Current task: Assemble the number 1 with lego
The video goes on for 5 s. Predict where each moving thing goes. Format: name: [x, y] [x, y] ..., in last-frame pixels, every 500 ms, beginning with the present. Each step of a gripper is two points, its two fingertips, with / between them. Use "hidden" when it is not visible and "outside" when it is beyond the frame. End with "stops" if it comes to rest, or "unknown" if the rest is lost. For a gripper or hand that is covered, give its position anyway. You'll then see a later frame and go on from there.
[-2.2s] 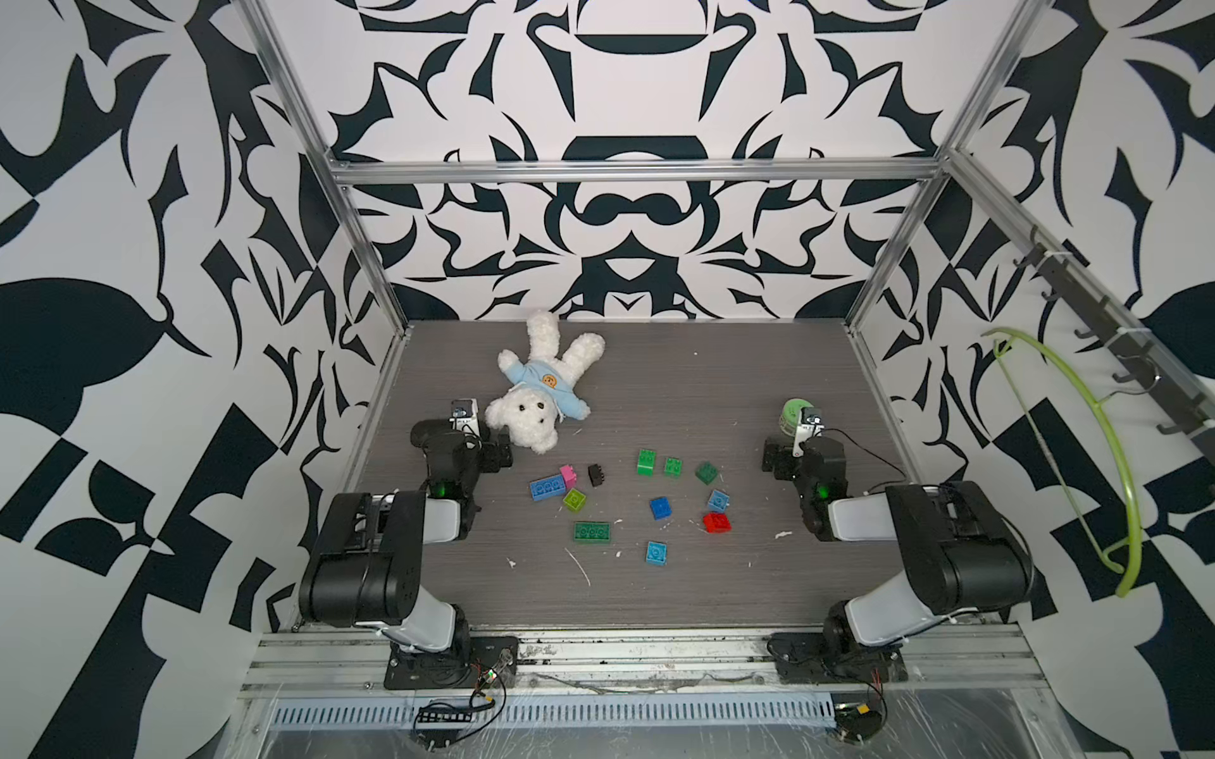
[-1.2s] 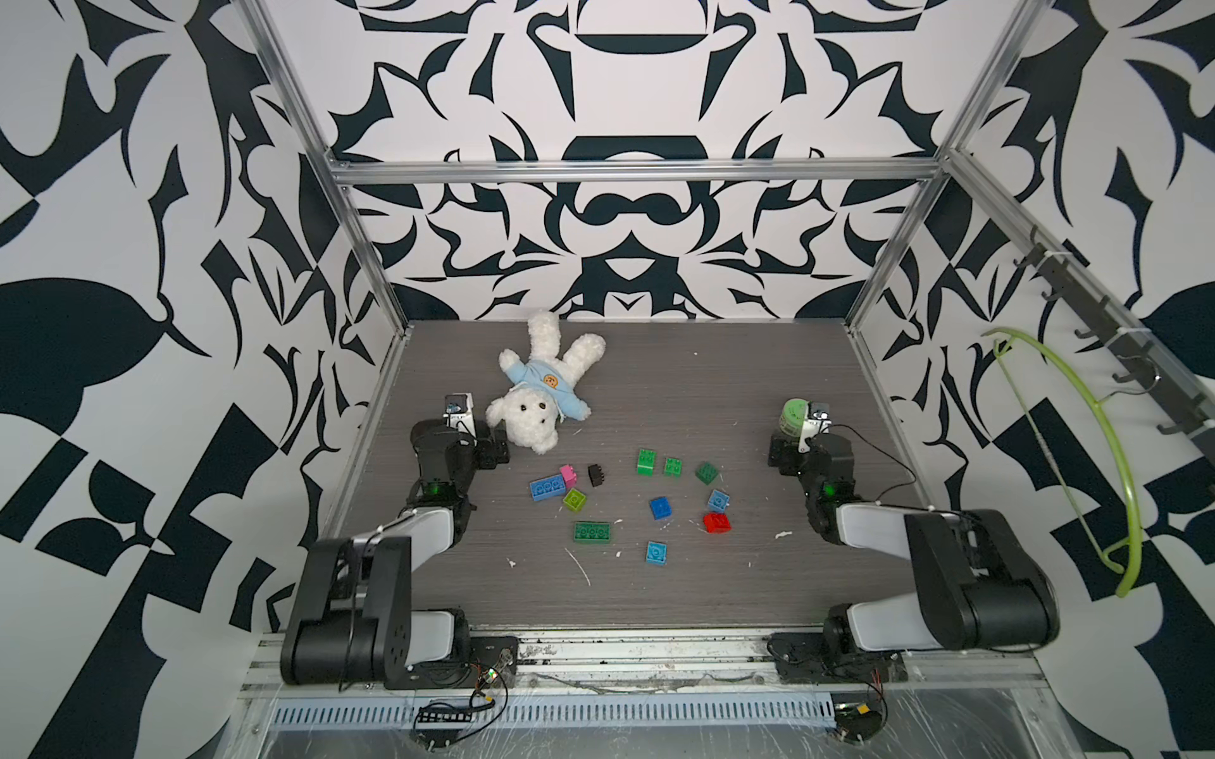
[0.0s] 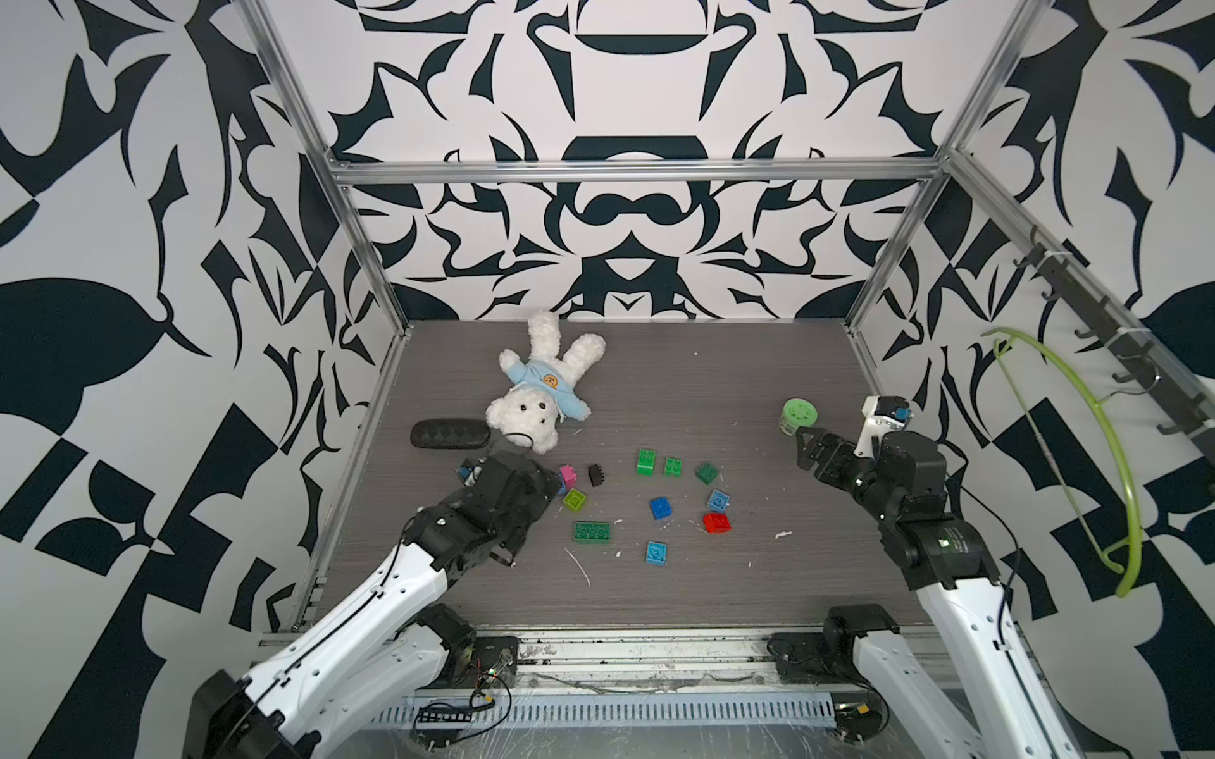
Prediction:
long dark green lego brick: [592, 533] [592, 533] [592, 533] [594, 534] [600, 537] [624, 491] [647, 446] [651, 438] [663, 452] [631, 526] [605, 558]
robot's left gripper: [530, 522]/[559, 478] [569, 557]/[588, 513] [581, 552]/[593, 518] [588, 547]/[596, 528] [594, 539]/[603, 523] [632, 457]/[641, 445] [652, 442]/[658, 434] [659, 437]/[663, 429] [621, 446]/[641, 420] [537, 514]/[551, 472] [513, 543]/[525, 498]
robot's right gripper: [797, 430]/[837, 446] [795, 438]/[835, 455] [798, 437]/[839, 455] [800, 428]/[841, 446] [779, 436]/[810, 453] [700, 466]/[714, 480] [663, 455]/[666, 466] [653, 456]/[652, 460] [660, 466]/[665, 464] [630, 562]/[634, 546] [612, 566]/[615, 549]

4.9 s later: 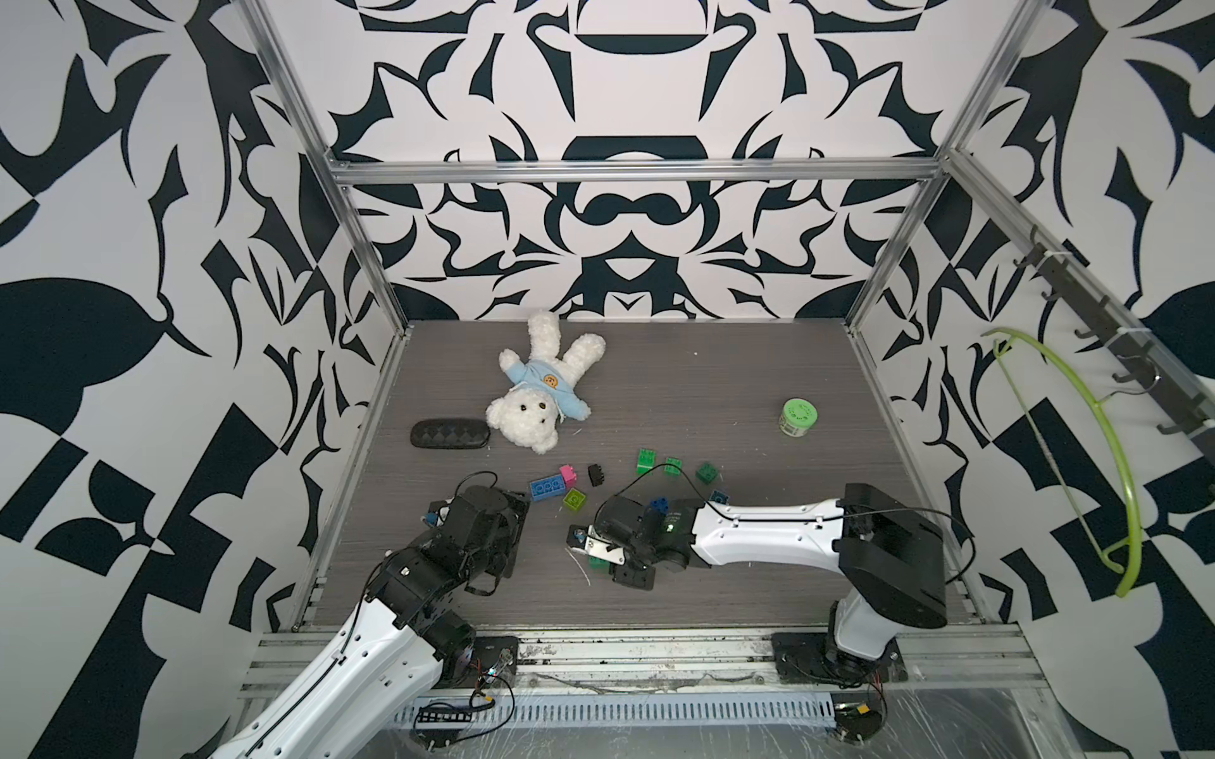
robot's left gripper: [515, 540]/[527, 495] [512, 546]/[525, 502] [515, 547]/[528, 504] [515, 546]/[528, 505] [516, 546]/[530, 505] [517, 546]/[537, 506] [535, 527]/[571, 495] [555, 512]/[589, 491] [560, 515]/[585, 497] [565, 511]/[581, 500] [574, 507]/[589, 497]
robot's right gripper: [613, 568]/[616, 551] [611, 557]/[615, 539] [600, 559]/[606, 536] [607, 561]/[609, 546] [613, 572]/[615, 548] [615, 531]/[625, 508] [687, 490]/[706, 485] [696, 495]/[716, 492] stops

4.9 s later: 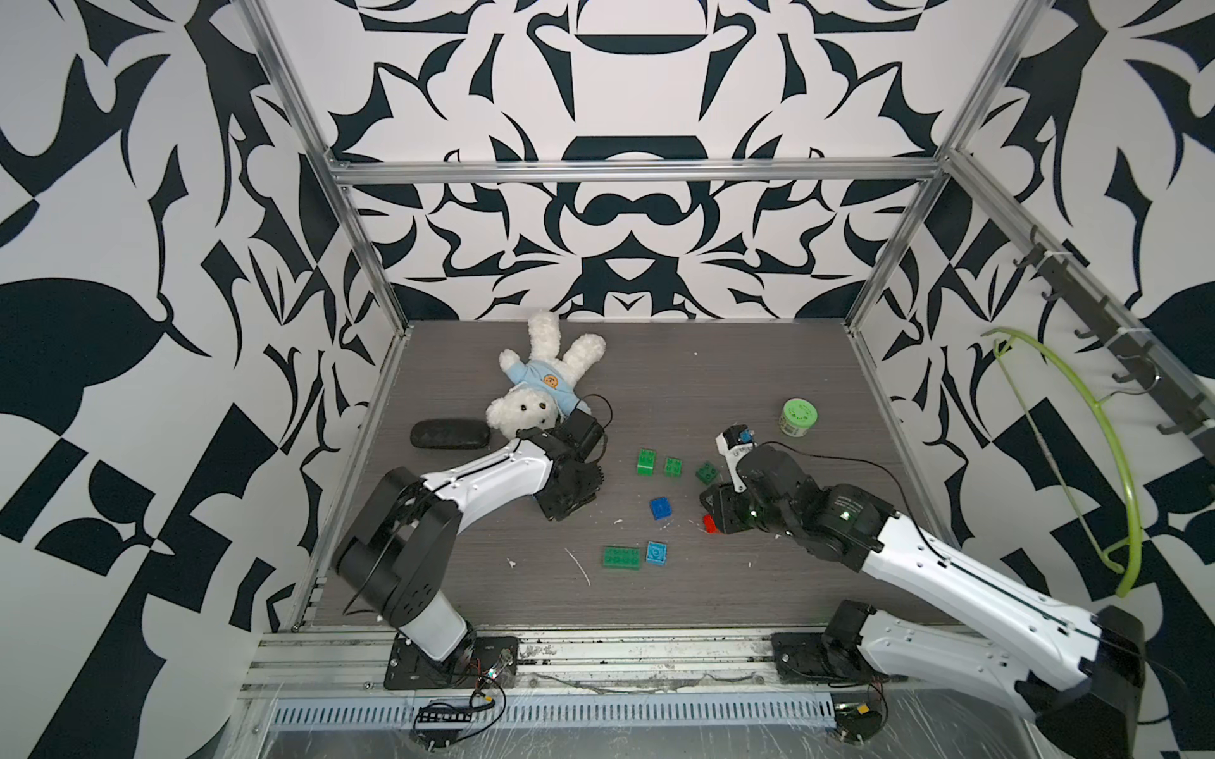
lime green lego brick: hidden [615, 482] [635, 478] [645, 475] [647, 474] [651, 474] [668, 488] hidden hidden hidden hidden
robot's left gripper: [570, 509]/[585, 499] [617, 484]/[627, 474] [639, 486]/[645, 479] [647, 484]/[652, 479] [649, 486]/[653, 480] [635, 489]/[650, 480] [533, 520]/[565, 487] [471, 560]/[498, 517] [456, 562]/[485, 521] stops
robot's right gripper: [699, 497]/[717, 494] [691, 492]/[705, 473] [666, 509]/[671, 473] [650, 498]/[652, 468] [648, 491]/[649, 471] [651, 478]/[654, 460] [652, 516]/[660, 503] [626, 553]/[628, 536] [621, 556]/[622, 540] stops

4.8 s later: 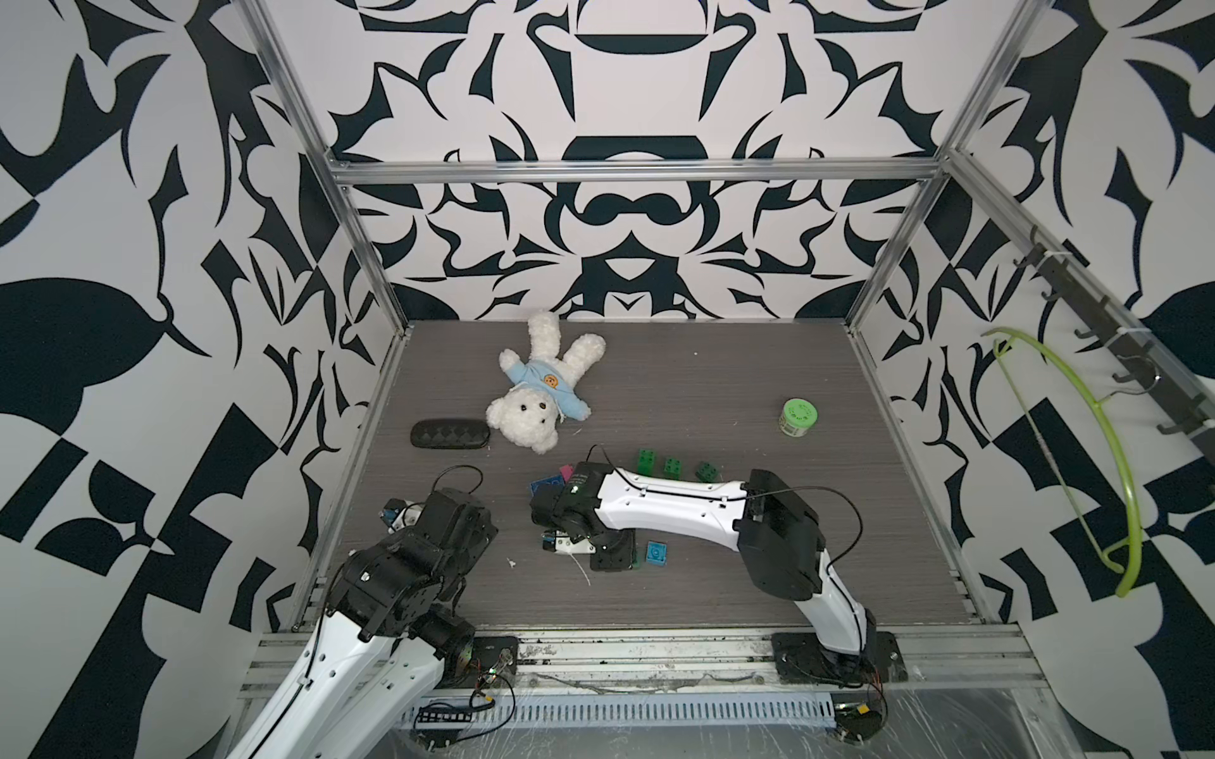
robot's left gripper: [455, 561]/[484, 522] [455, 561]/[484, 522] [456, 561]/[485, 522] [456, 561]/[485, 522] [460, 558]/[490, 520] [492, 545]/[524, 513] [559, 561]/[584, 545] [584, 563]/[604, 549] [582, 563]/[602, 549] [562, 563]/[584, 546] [538, 542]/[563, 519]
robot's right gripper: [621, 560]/[621, 544] [621, 562]/[621, 546] [618, 565]/[619, 549] [618, 564]/[620, 548] [614, 566]/[617, 546] [608, 551]/[620, 528] [616, 541]/[629, 537] [615, 553]/[627, 551] [612, 550]/[621, 549] [611, 549]/[621, 547] [608, 521]/[631, 516]

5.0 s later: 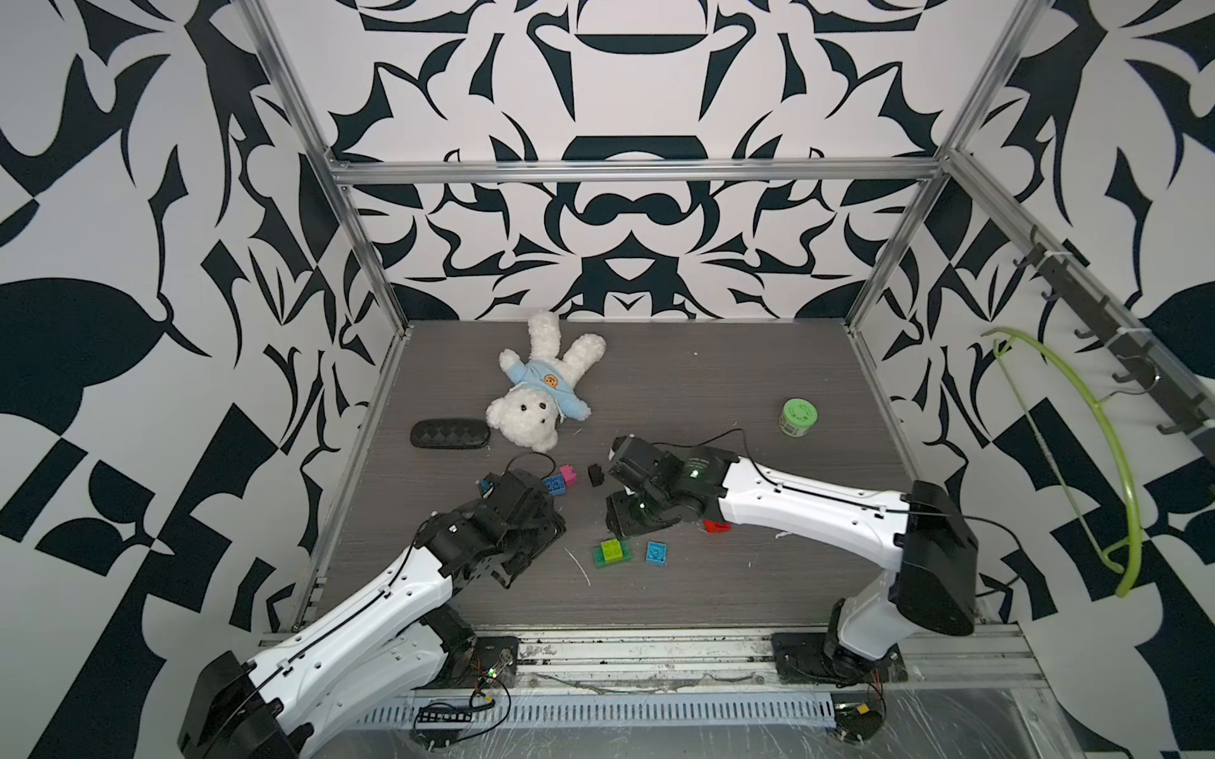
pink lego brick: [568, 474] hidden [568, 474] [569, 477] [567, 478] [566, 476] hidden [621, 491] [628, 499] [628, 503] [636, 525]
robot's left gripper: [538, 542]/[563, 519] [558, 485]/[589, 471] [555, 469]/[582, 462] [557, 474]/[580, 470] [560, 477]/[575, 474] [560, 478]/[573, 476] [581, 469]/[593, 465] [615, 497]/[623, 493] [623, 502]/[629, 499] [618, 505]/[634, 497] [546, 540]/[582, 511]
robot's right gripper: [608, 521]/[631, 516] [674, 506]/[695, 505] [683, 506]/[703, 505] [684, 505]/[703, 504] [684, 506]/[703, 505] [684, 505]/[703, 504] [679, 488]/[696, 481] [652, 514]/[660, 477] [626, 520]/[627, 484] [621, 511]/[622, 490] [638, 538]/[638, 518]

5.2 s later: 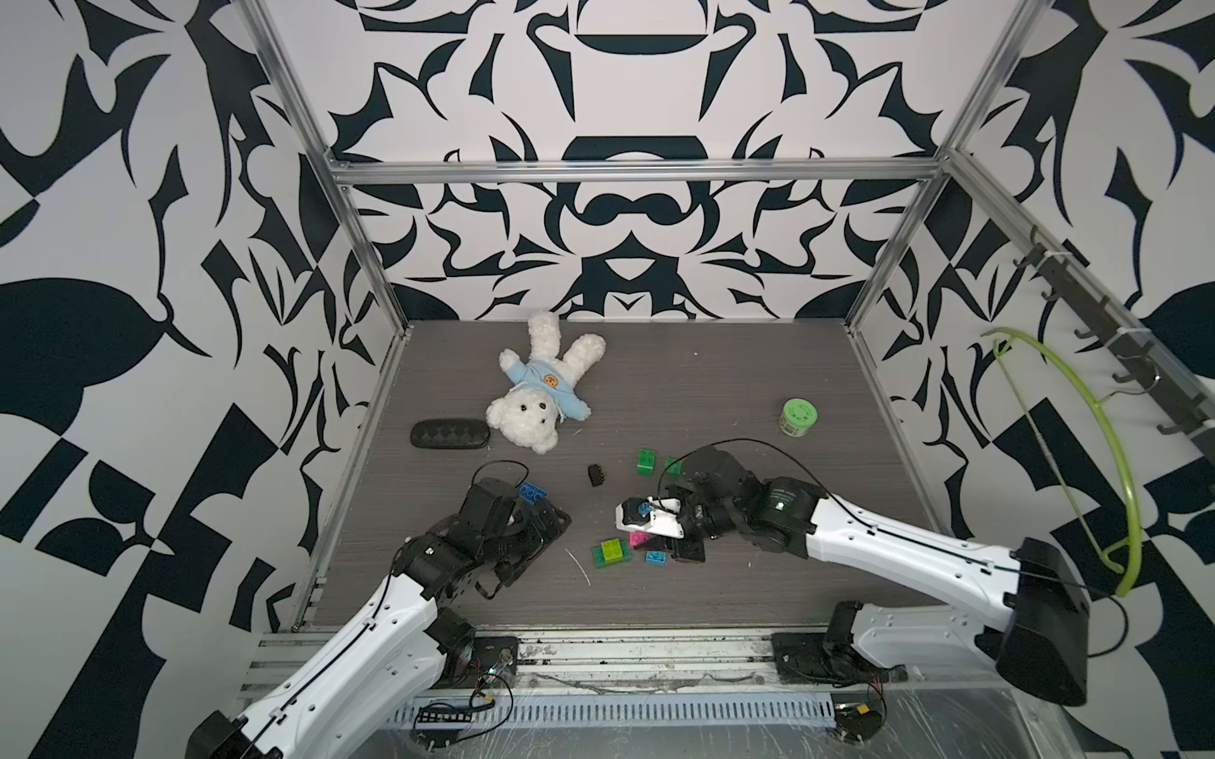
pink lego brick: [640, 535] [623, 543] [621, 540] [617, 541] [610, 542] stops
robot's left gripper: [534, 554]/[569, 520] [529, 551]/[561, 516] [548, 555]/[575, 521] [552, 552]/[574, 521] [551, 554]/[573, 522] [549, 557]/[572, 525] [549, 557]/[572, 525] [549, 556]/[572, 524] [553, 557]/[575, 531] [574, 559]/[596, 543] [582, 553]/[599, 540]
robot's right gripper: [635, 548]/[634, 529] [619, 556]/[616, 538] [619, 544]/[616, 528] [613, 557]/[608, 541] [608, 554]/[603, 539] [609, 554]/[603, 539] [613, 556]/[607, 541] [604, 554]/[599, 538] [596, 518]/[601, 485] [604, 530]/[624, 520] [605, 538]/[620, 532]

